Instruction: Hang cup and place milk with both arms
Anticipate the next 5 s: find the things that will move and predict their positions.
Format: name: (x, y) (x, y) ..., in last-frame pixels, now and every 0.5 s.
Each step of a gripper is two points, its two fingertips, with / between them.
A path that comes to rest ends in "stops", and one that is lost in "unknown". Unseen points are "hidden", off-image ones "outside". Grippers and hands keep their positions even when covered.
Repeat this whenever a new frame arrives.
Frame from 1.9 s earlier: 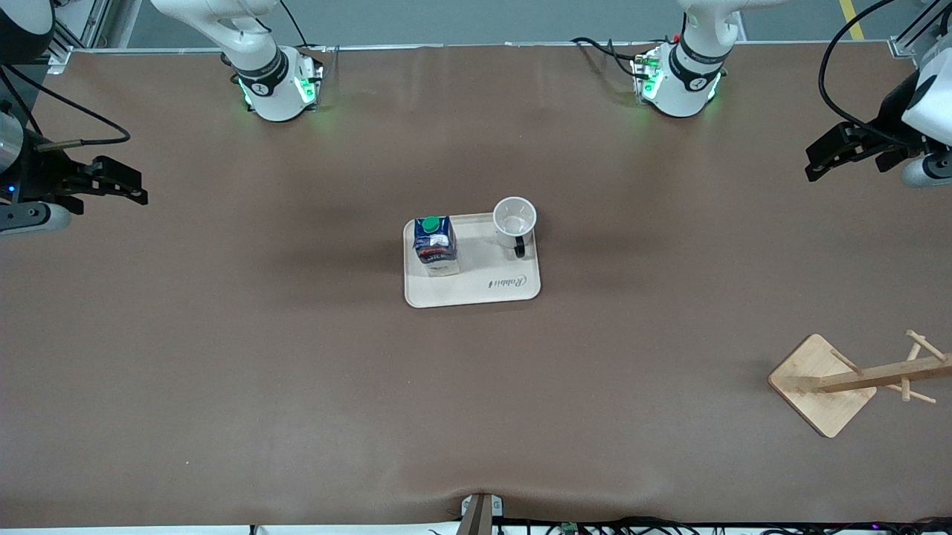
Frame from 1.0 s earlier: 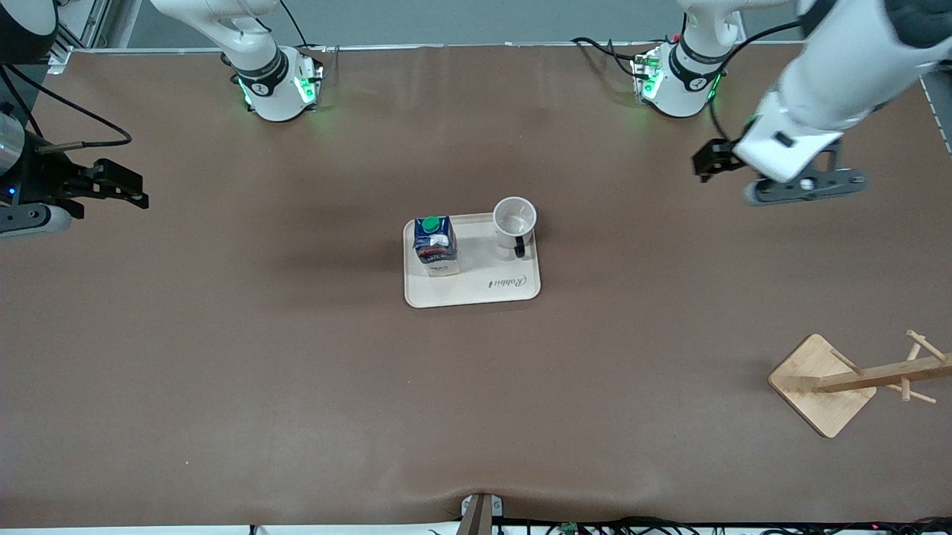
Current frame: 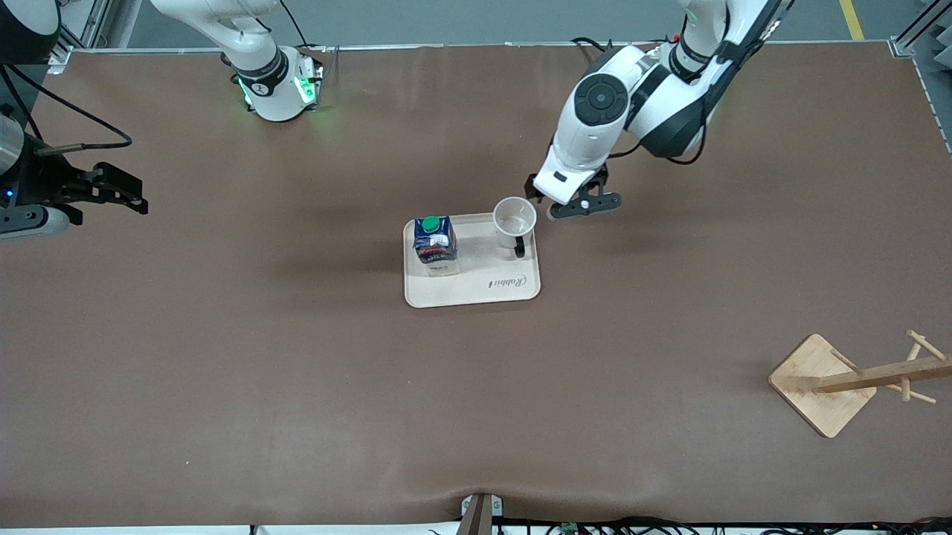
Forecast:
white smiley mug: (515, 224) (515, 224) (515, 224) (517, 228) (552, 239) (645, 239) (761, 232) (839, 244) (878, 270) (887, 287) (894, 300)
blue milk carton: (436, 245) (436, 245) (436, 245) (436, 245) (436, 245) (436, 245) (436, 245) (437, 245) (440, 245) (427, 239) (381, 242)
robot's left gripper: (541, 198)/(583, 191) (513, 198)/(546, 190) (516, 212)/(541, 203) (524, 217)/(526, 216) (559, 229)/(562, 228) (667, 233)/(670, 232) (783, 227)/(786, 227) (877, 237)/(881, 237) (906, 269)/(910, 269) (912, 289)/(915, 289) (922, 299)/(925, 300)
robot's right gripper: (84, 218)/(144, 208) (83, 221)/(144, 211) (92, 231)/(152, 221) (103, 237)/(162, 226) (207, 269)/(255, 255) (348, 263)/(393, 253) (394, 239)/(439, 235) (406, 234)/(449, 231) (420, 233)/(458, 231) (410, 227)/(435, 227) (366, 227)/(394, 227)

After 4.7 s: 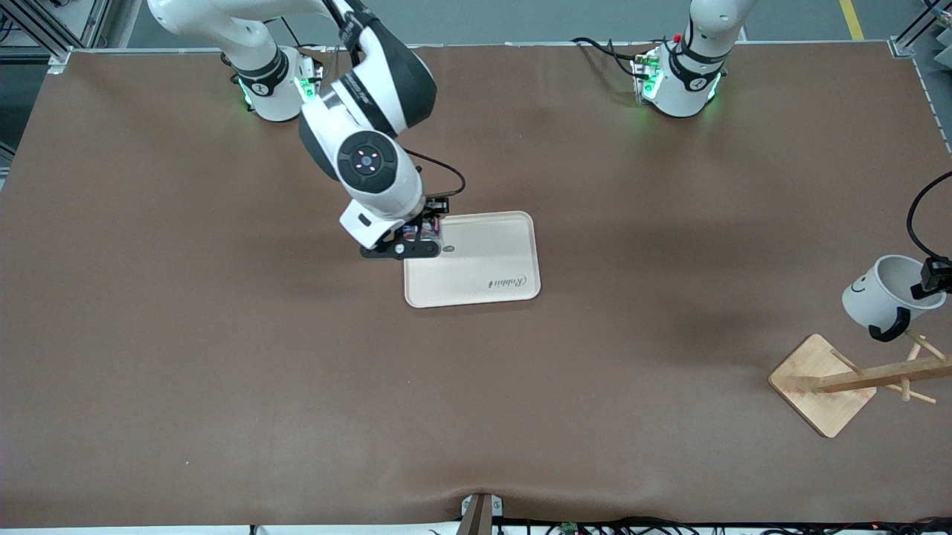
white smiley mug: (890, 294) (898, 305) (901, 317) (895, 341) (888, 352) (893, 341) (892, 342) (889, 351) (892, 345) (894, 340) (889, 350)
blue milk carton: (418, 236) (347, 247) (253, 259) (183, 263) (179, 258) (194, 260) stops
robot's left gripper: (916, 294)/(919, 294) (927, 304)/(930, 305) (936, 314)/(940, 315) (935, 323)/outside (883, 297)/(940, 293) (858, 257)/(921, 250) (871, 229)/(941, 219) (858, 198)/(929, 188) (837, 194)/(906, 185) (840, 183)/(905, 173) (838, 191)/(904, 182)
robot's right gripper: (403, 218)/(429, 217) (319, 241)/(347, 241) (224, 261)/(254, 260) (137, 256)/(167, 253) (146, 253)/(172, 252) (163, 255)/(186, 255) (157, 254)/(181, 255) (150, 249)/(189, 251) (148, 253)/(189, 254) (135, 270)/(179, 261) (105, 276)/(154, 264)

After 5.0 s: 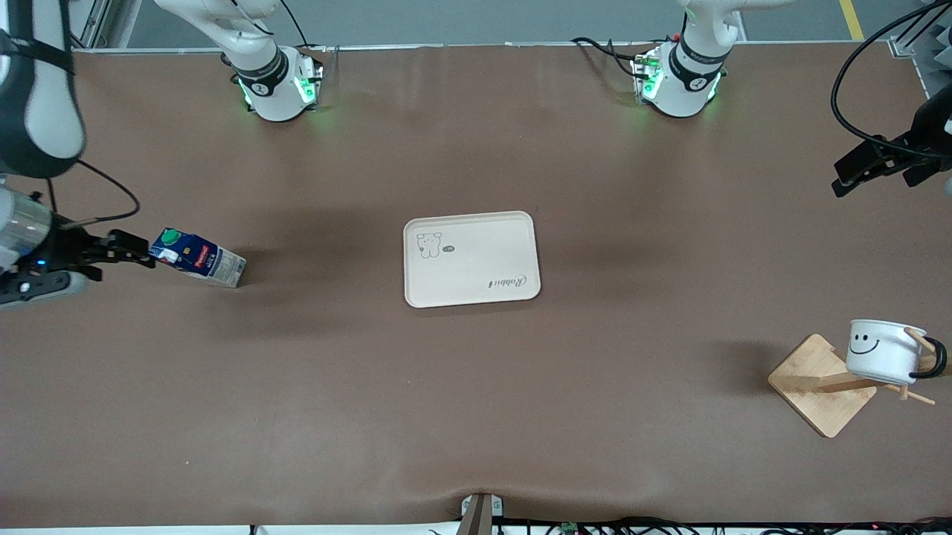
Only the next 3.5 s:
robot's left gripper: (838, 191)/(904, 182) (844, 187)/(908, 176) (841, 176)/(904, 165) (815, 167)/(876, 159) stops
robot's right gripper: (101, 275)/(150, 263) (55, 231)/(108, 232) (41, 163)/(97, 164) (31, 167)/(92, 168) (25, 174)/(86, 175) (25, 175)/(86, 175) (26, 176)/(88, 176) (14, 176)/(77, 176)

